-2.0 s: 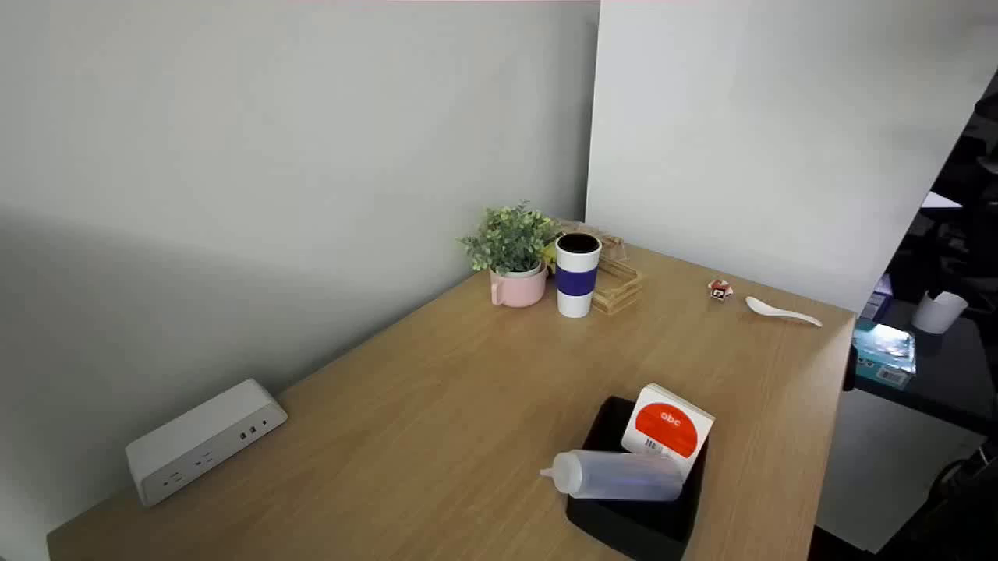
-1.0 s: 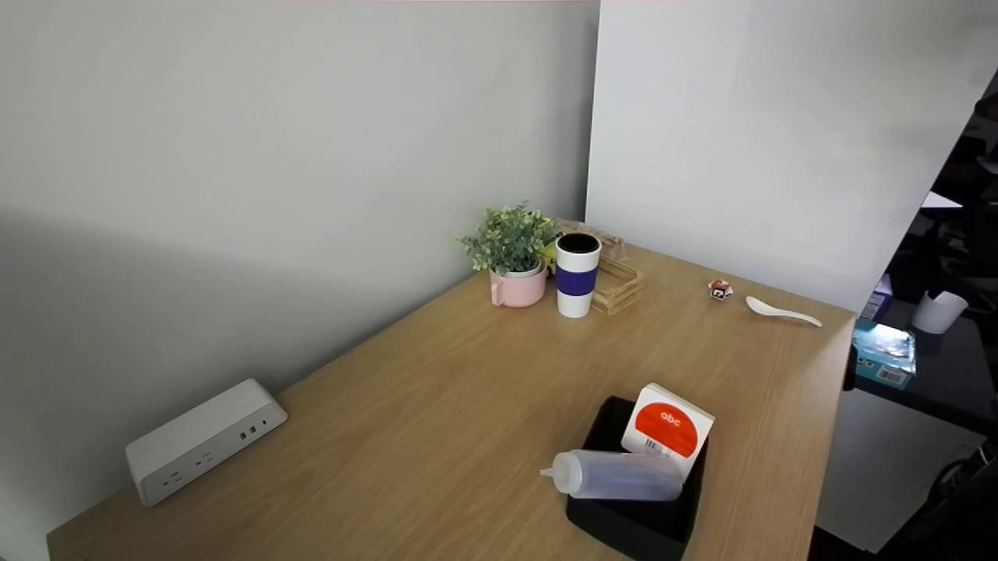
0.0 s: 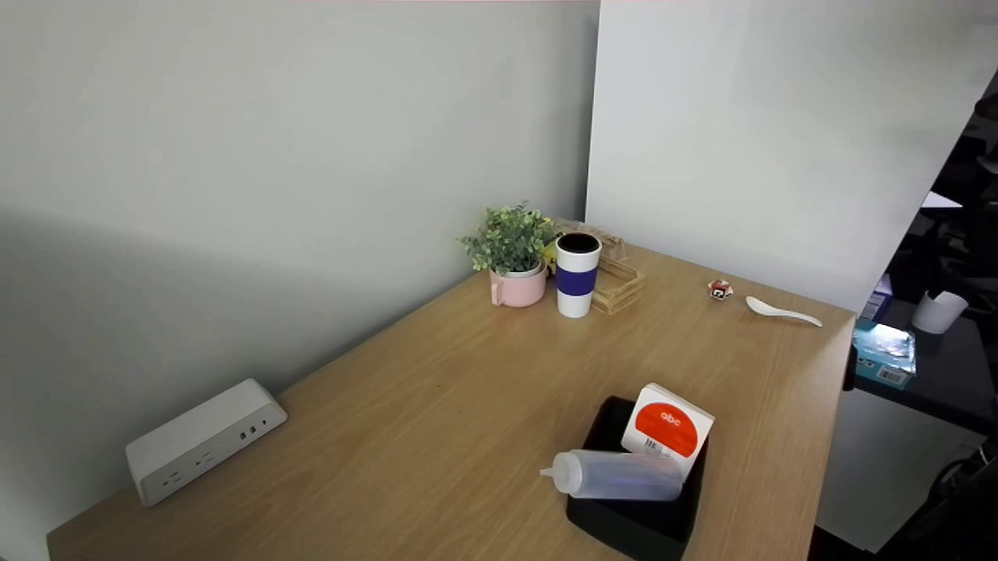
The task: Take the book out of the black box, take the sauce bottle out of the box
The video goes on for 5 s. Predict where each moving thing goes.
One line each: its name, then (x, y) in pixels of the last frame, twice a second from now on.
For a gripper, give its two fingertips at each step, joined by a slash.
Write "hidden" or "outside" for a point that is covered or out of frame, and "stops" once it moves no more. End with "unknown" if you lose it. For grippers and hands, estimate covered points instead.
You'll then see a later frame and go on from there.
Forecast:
gripper: outside outside outside outside outside (925, 11)/(982, 22) (841, 76)/(911, 83) (819, 78)/(890, 79) (727, 175)/(773, 176) (698, 207)/(734, 212) (676, 239)/(687, 234)

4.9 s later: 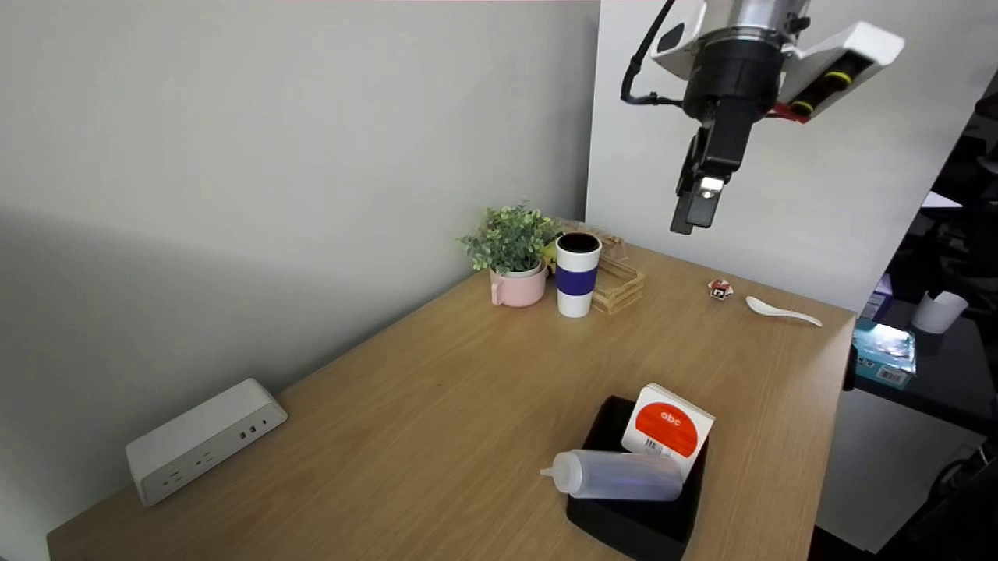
gripper: (680, 232)/(696, 227) (671, 285)/(656, 284) (669, 291)/(653, 291) (659, 313)/(636, 315) (641, 357)/(614, 367) (643, 355)/(615, 366) (662, 364)/(627, 377) (705, 391)/(663, 407) (711, 409)/(673, 431) (717, 402)/(684, 428) (721, 401)/(694, 424)

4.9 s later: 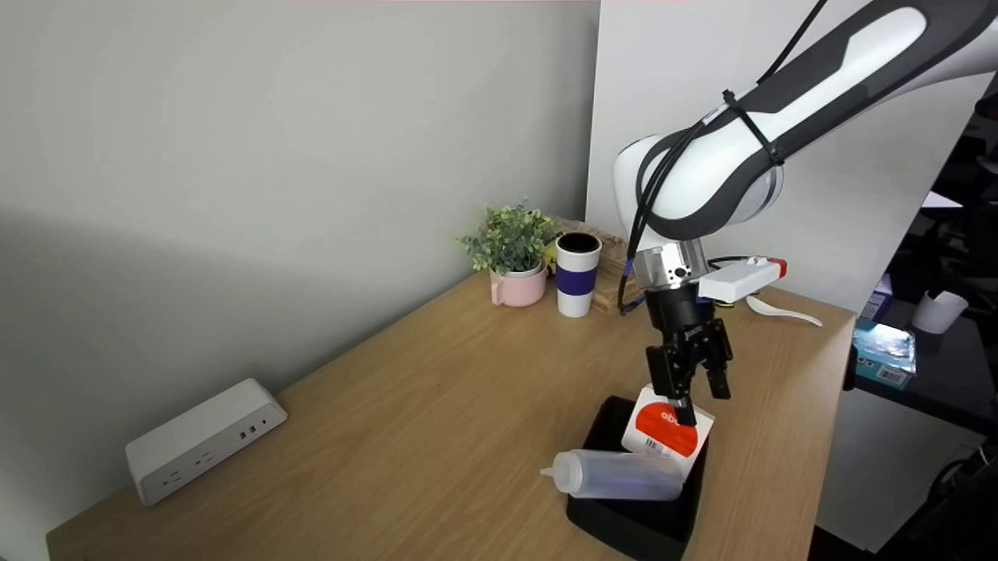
small white and red abc book: (667, 432) (667, 432) (666, 431) (663, 428) (656, 417) (668, 391) (693, 368) (719, 355) (743, 382) (736, 387) (717, 389)
gripper: (722, 398)/(691, 423) (714, 409)/(700, 421) (705, 413)/(701, 417) (701, 413)/(697, 417) (694, 403)/(689, 408) (709, 382)/(704, 387) (731, 359)/(725, 363) (763, 347)/(756, 350) (783, 372)/(778, 376) (794, 373)/(791, 380) (744, 370)/(741, 377)

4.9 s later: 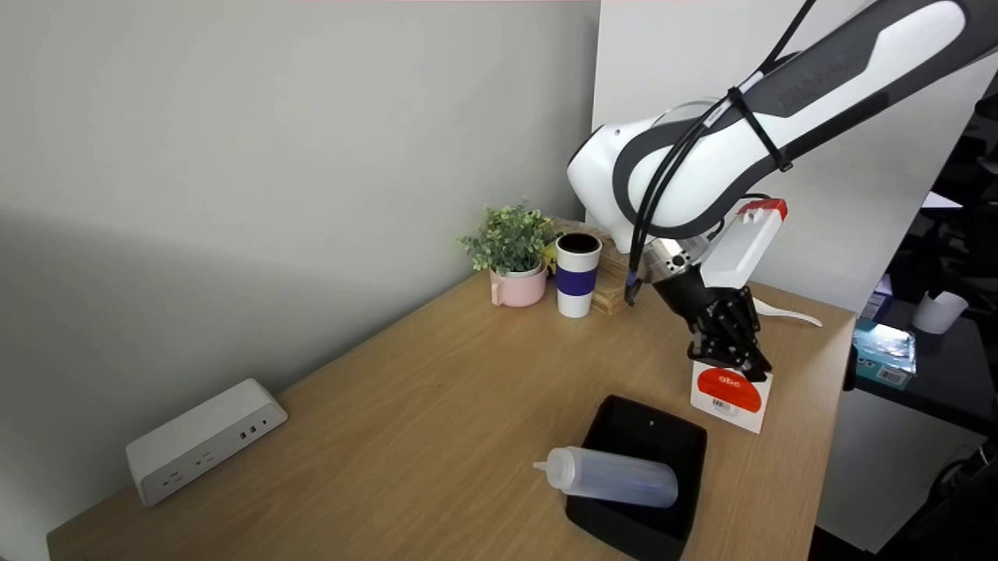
small white and red abc book: (731, 391) (679, 383) (661, 383) stops
gripper: (764, 371)/(761, 378) (703, 371)/(699, 377) (693, 379)/(689, 384) (694, 378)/(689, 383) (698, 371)/(682, 389) (701, 355)/(668, 389) (691, 350)/(660, 387) (701, 367)/(690, 412) (727, 380)/(737, 427) (704, 378)/(714, 424) (631, 383)/(648, 430)

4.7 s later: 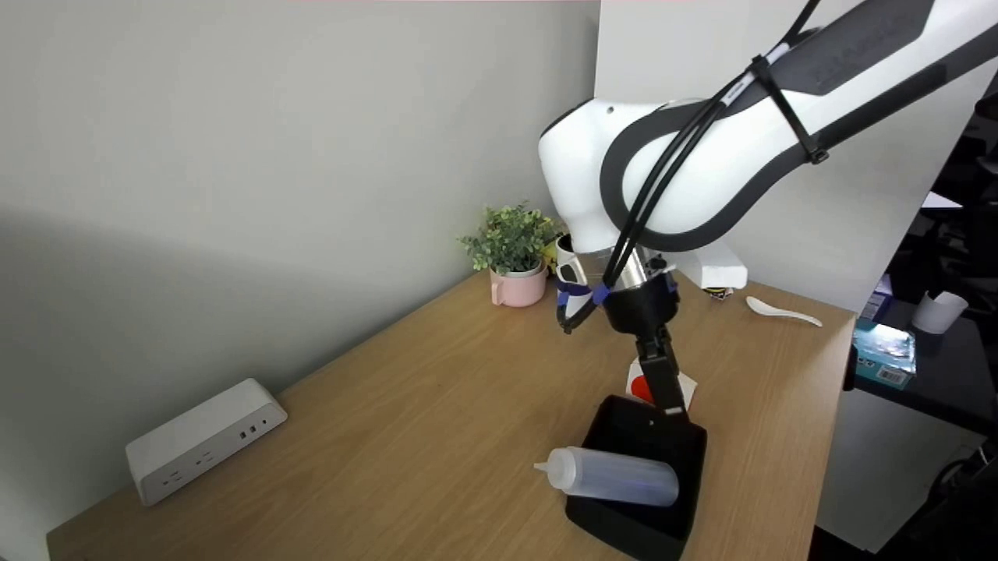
translucent sauce bottle: (610, 477) (610, 477) (610, 477) (610, 477) (610, 477) (610, 477) (610, 477) (611, 478) (611, 478) (593, 472) (578, 456)
gripper: (669, 376)/(680, 422) (604, 395)/(629, 441) (578, 422)/(619, 460) (574, 435)/(622, 470) (573, 438)/(621, 473) (571, 445)/(618, 481) (566, 453)/(612, 490) (564, 459)/(602, 491) (567, 467)/(592, 489) (546, 461)/(569, 485) (532, 439)/(553, 469)

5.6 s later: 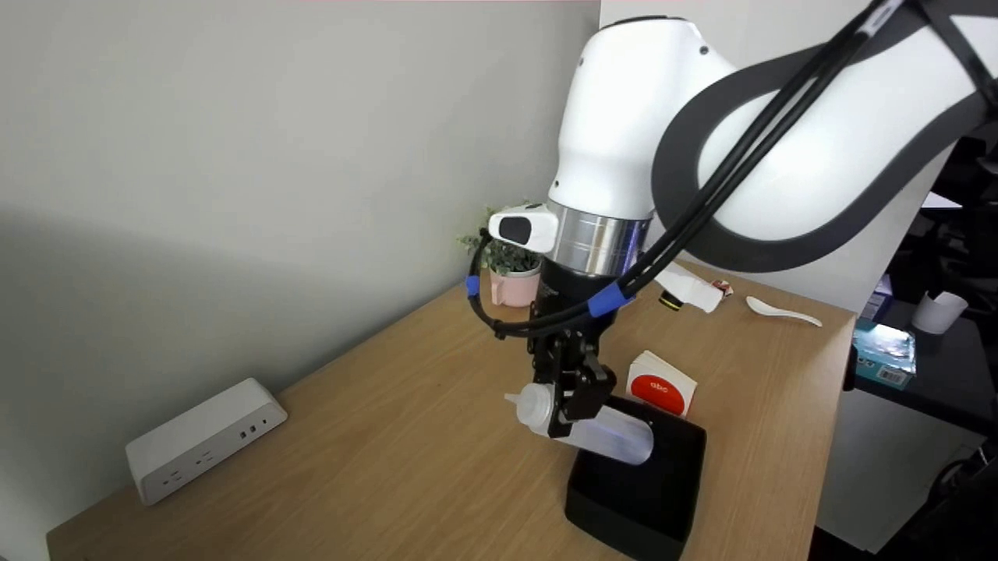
translucent sauce bottle: (583, 424) (570, 377) (531, 357) (486, 375) (438, 391) (434, 417) (449, 435) (464, 447) (466, 458) (425, 475) (407, 484)
gripper: (539, 398)/(556, 430) (545, 336)/(547, 361) (514, 304)/(511, 332) (469, 329)/(468, 360) (425, 345)/(425, 375) (421, 379)/(425, 408) (426, 391)/(433, 419) (443, 406)/(452, 433) (446, 413)/(455, 440) stops

